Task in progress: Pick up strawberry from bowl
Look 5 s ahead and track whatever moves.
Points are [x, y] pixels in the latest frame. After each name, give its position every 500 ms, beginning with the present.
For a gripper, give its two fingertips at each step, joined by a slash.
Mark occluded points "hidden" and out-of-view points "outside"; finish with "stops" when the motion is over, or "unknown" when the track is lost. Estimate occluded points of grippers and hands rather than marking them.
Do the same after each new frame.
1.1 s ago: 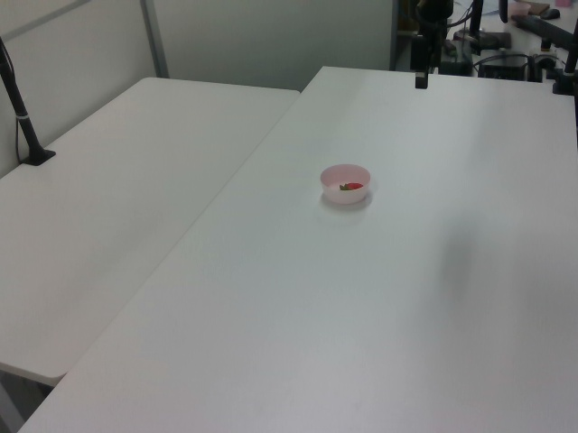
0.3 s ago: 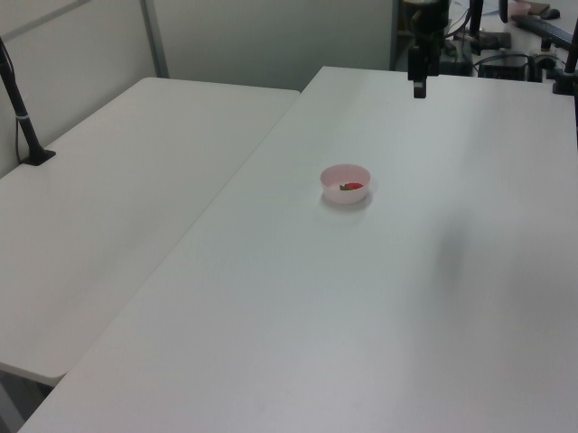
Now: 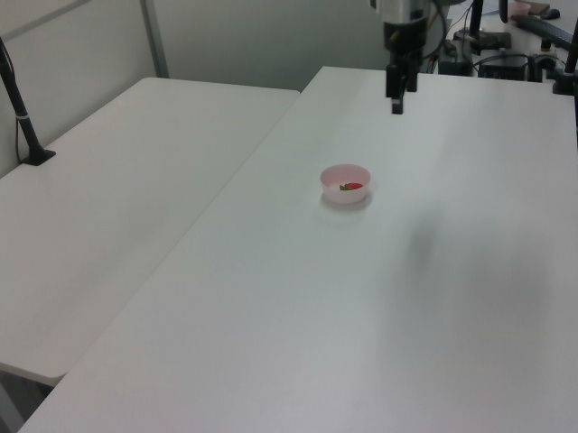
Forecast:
red strawberry: [351, 189] [351, 189] [351, 189] [351, 189] [351, 189] [351, 189] [350, 188] [346, 180] [348, 159] [371, 138] [384, 142]
gripper: [414, 92]/[401, 112] [385, 118]/[368, 138] [359, 134]/[352, 154] [355, 146]/[362, 165] [351, 167]/[360, 182] [349, 172]/[359, 187] [348, 180]/[358, 194] [347, 183]/[353, 192] [345, 155]/[346, 165] [379, 132]/[375, 141] [388, 137]/[384, 146]

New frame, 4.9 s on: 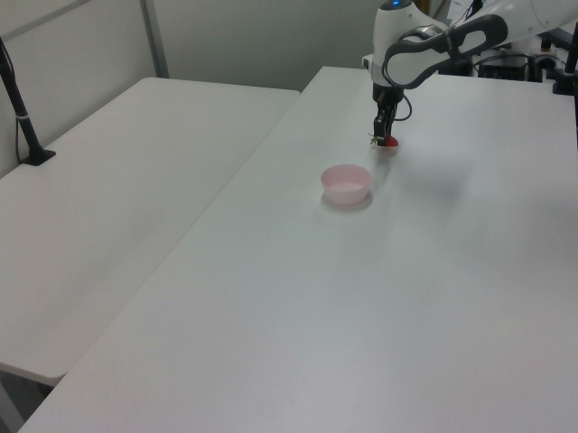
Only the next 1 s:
gripper: [387, 137]/[383, 145] [388, 117]/[379, 135] [391, 83]/[378, 102]

